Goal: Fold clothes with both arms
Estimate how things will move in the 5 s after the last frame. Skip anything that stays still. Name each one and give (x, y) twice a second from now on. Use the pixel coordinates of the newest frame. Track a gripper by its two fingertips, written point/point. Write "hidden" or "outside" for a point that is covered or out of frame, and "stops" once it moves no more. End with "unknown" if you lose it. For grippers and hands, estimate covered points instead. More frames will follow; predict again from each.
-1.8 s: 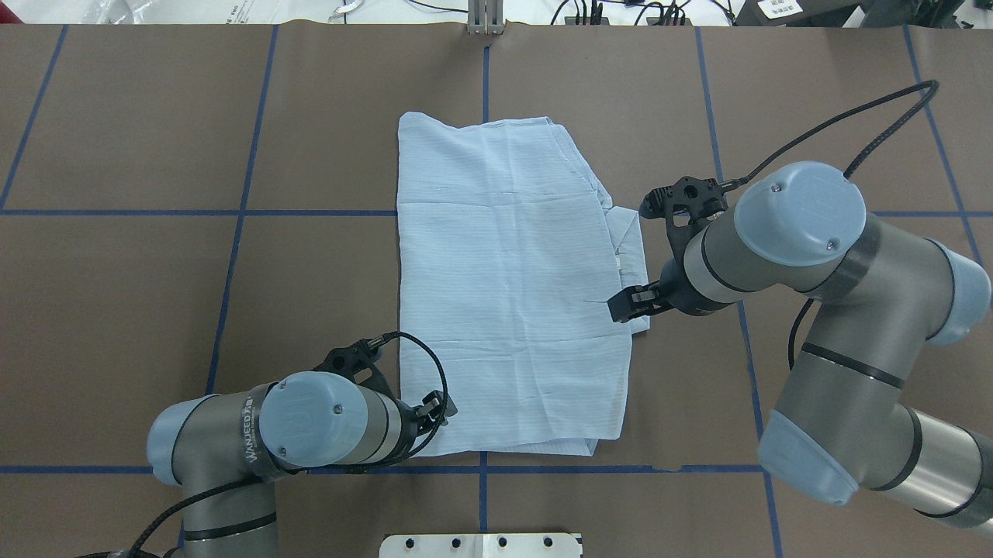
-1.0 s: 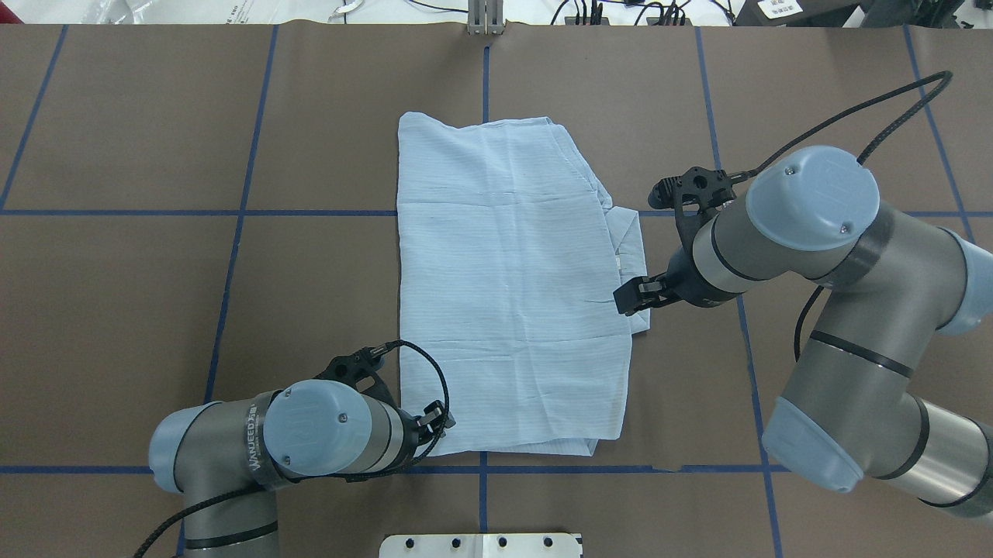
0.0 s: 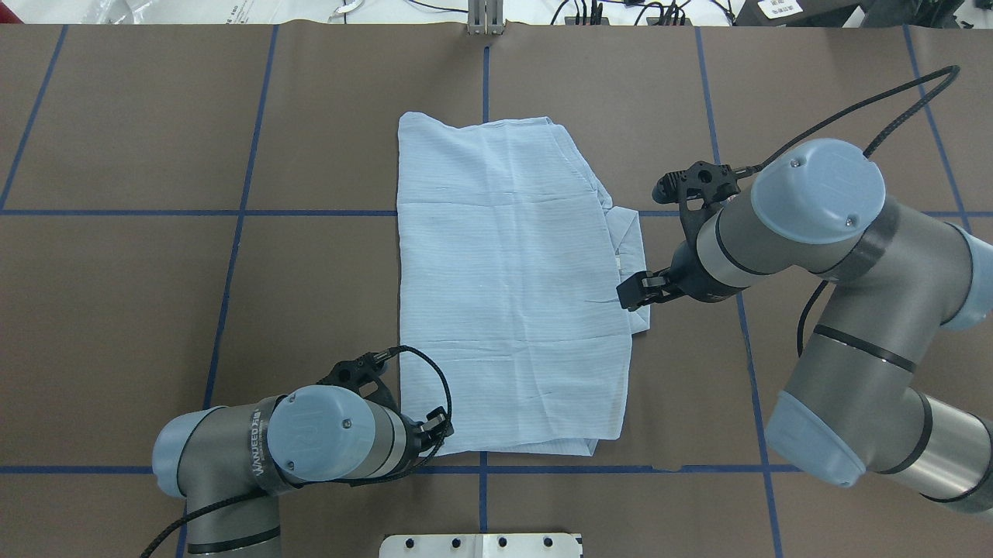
robot's left gripper: (402, 459)/(439, 437) (406, 455)/(436, 437) (412, 449)/(427, 440) (400, 445)/(426, 429) (400, 444)/(426, 428) (403, 447)/(430, 431) (405, 447)/(429, 432) (418, 438)/(419, 438) (424, 429)/(424, 429) (423, 421)/(424, 421) (423, 418)/(423, 418)
robot's right gripper: (631, 304)/(692, 292) (632, 304)/(693, 292) (633, 305)/(694, 293) (633, 305)/(694, 293) (635, 306)/(696, 294) (637, 307)/(698, 295) (637, 307)/(698, 295) (637, 307)/(698, 295) (625, 311)/(689, 311) (594, 353)/(658, 369) (566, 395)/(624, 426)

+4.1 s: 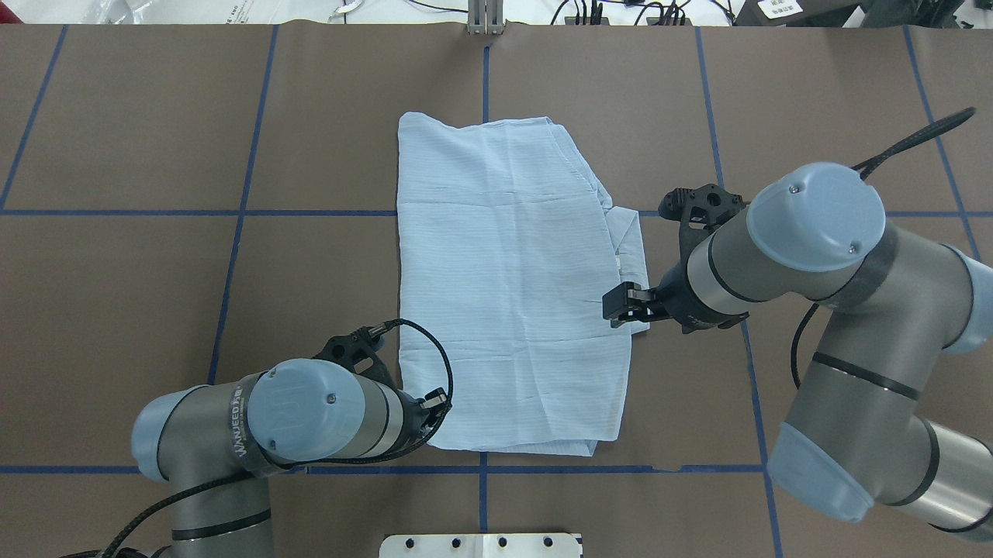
robot's right gripper: (615, 321)/(680, 326) (586, 364)/(649, 386) (558, 402)/(615, 435) (556, 417)/(611, 450) (560, 419)/(614, 451) (560, 421)/(614, 452) (558, 428)/(612, 459) (559, 430)/(609, 458) (561, 431)/(606, 456) (574, 435)/(592, 446) (580, 438)/(580, 438)

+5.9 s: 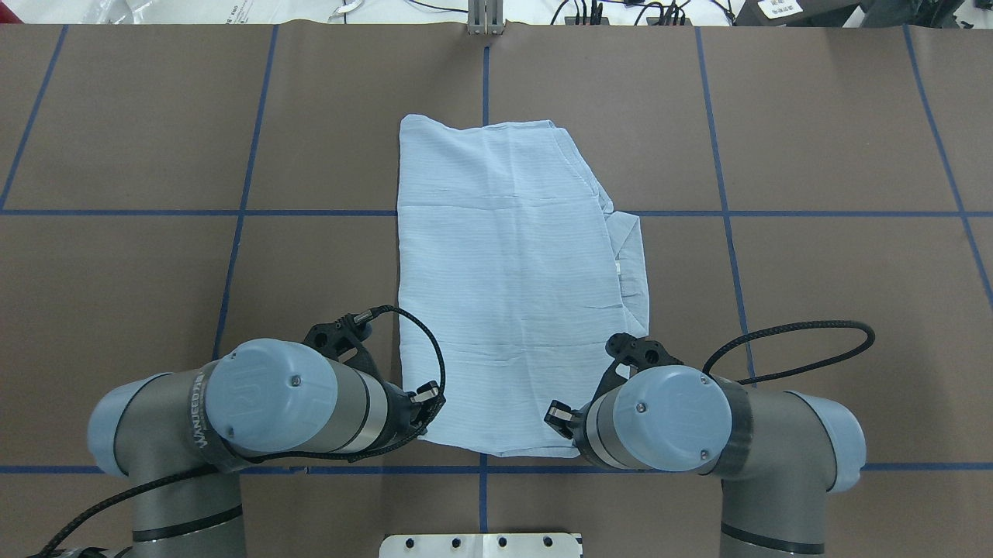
light blue shirt: (514, 293) (512, 336) (509, 385) (507, 400) (506, 377) (506, 367) (505, 359) (505, 347) stops
robot's left gripper: (420, 425)/(420, 425) (424, 457)/(424, 457) (399, 524)/(399, 524) (406, 489)/(406, 489) (401, 363)/(402, 363) (411, 325)/(411, 325) (411, 309)/(411, 309) (407, 273)/(407, 273) (412, 259)/(412, 259) (399, 260)/(420, 247) (359, 234)/(406, 202)
robot's right gripper: (580, 439)/(580, 439) (575, 471)/(575, 471) (581, 516)/(581, 516) (595, 460)/(595, 460) (576, 411)/(576, 411) (571, 339)/(571, 339) (556, 300)/(556, 300) (563, 270)/(563, 270) (568, 262)/(568, 262) (553, 252)/(579, 267) (528, 243)/(578, 271)

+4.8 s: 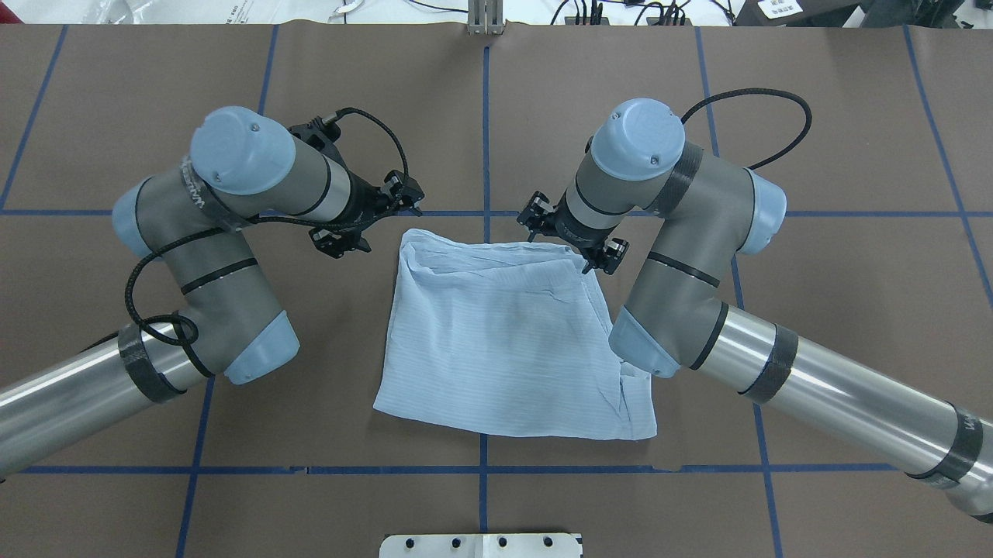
light blue shirt: (506, 341) (506, 341) (506, 333) (506, 324) (506, 313) stops
robot's left gripper: (372, 243)/(415, 214) (339, 229)/(388, 197) (332, 229)/(382, 197) (328, 231)/(378, 198) (326, 233)/(377, 200) (310, 229)/(362, 201) (232, 199)/(288, 185) (99, 176)/(157, 172) outside outside outside
robot's right gripper: (535, 240)/(583, 267) (506, 282)/(559, 304) (497, 302)/(553, 311) (498, 270)/(551, 271) (511, 227)/(564, 228) (536, 182)/(591, 184) (658, 153)/(713, 148) (819, 148)/(871, 136) (940, 160)/(991, 148) outside outside

